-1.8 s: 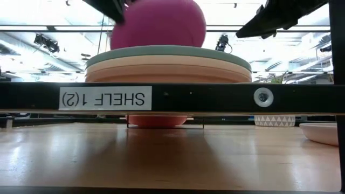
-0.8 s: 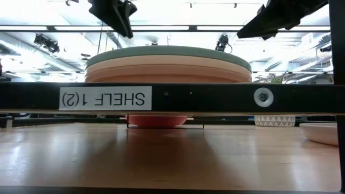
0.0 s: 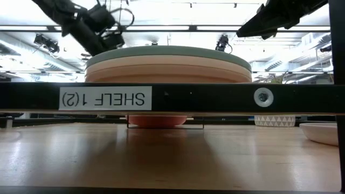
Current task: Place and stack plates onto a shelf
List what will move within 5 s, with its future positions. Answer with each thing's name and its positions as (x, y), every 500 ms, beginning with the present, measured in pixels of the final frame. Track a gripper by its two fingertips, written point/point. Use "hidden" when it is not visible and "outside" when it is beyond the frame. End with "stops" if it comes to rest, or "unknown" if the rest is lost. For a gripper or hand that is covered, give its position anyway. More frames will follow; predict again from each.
red plate: (157, 120) (157, 120) (157, 120) (154, 119) (145, 116) (132, 112) hidden hidden hidden (148, 30) (157, 54)
black metal shelf: (171, 100) (171, 100) (171, 100) (172, 100) (172, 100) (172, 100) (172, 100) (172, 100) (172, 100) (169, 101) (155, 105)
stack of green and peach plates: (168, 67) (168, 67) (168, 67) (170, 67) (170, 67) (170, 67) (170, 67) (170, 67) (170, 67) (170, 69) (169, 78)
robot's left gripper: (125, 77)/(126, 77) (124, 97)/(121, 99) (130, 108)/(123, 113) (130, 113)/(123, 119) (119, 121)/(116, 123) (110, 123)/(106, 125) (107, 110)/(106, 111) (113, 70)/(113, 70) (133, 31)/(132, 32) (115, 34)/(114, 35) (126, 67)/(125, 67)

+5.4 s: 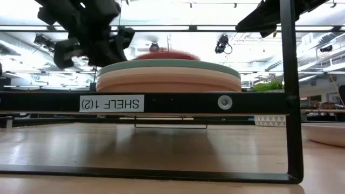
robot's left gripper: (131, 70)/(128, 72) (147, 50)/(139, 55) (151, 56)/(148, 59) (147, 52)/(145, 55) (145, 56)/(143, 58) (141, 62)/(139, 65) (141, 63)/(138, 65) (139, 65)/(136, 67) stops
robot's right gripper: (238, 27)/(236, 29) (238, 27)/(236, 29) (212, 44)/(212, 45) (198, 77)/(199, 77) (198, 80)/(198, 81) (201, 74)/(201, 74) (203, 72)/(203, 72) (216, 87)/(216, 87) (209, 99)/(209, 99) (243, 93)/(243, 94) (308, 104)/(294, 106)

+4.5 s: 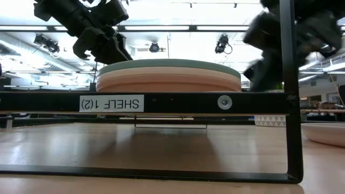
pale pink plate: (327, 134) (327, 134) (327, 134) (327, 134) (327, 133) (325, 120) (293, 70) (223, 29) (181, 39) (177, 49) (173, 59)
robot's left gripper: (137, 68)/(134, 70) (137, 67)/(135, 69) (136, 68)/(133, 69) (131, 74)/(128, 75) (131, 73)/(128, 75) (132, 73)/(129, 74) (139, 23)/(134, 18) outside outside outside outside
robot's right gripper: (243, 93)/(243, 94) (308, 104)/(294, 106) outside/(337, 112) outside outside outside outside (274, 10)/(273, 10) (232, 34)/(230, 34) (231, 35)/(217, 37) (217, 59)/(207, 58)

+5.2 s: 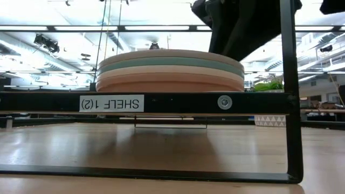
robot's left gripper: outside outside (98, 7)/(93, 0) (89, 20)/(84, 14) (85, 32)/(82, 27) (82, 37)/(82, 36) (85, 49)/(85, 49) (83, 55)/(83, 55) stops
robot's right gripper: (221, 67)/(210, 66) (235, 22)/(227, 24) (244, 29)/(242, 31) (262, 21)/(260, 22) (270, 33)/(269, 35) (275, 44)/(274, 45) (271, 52)/(271, 52) (267, 58)/(267, 58) (265, 54)/(265, 54) stops

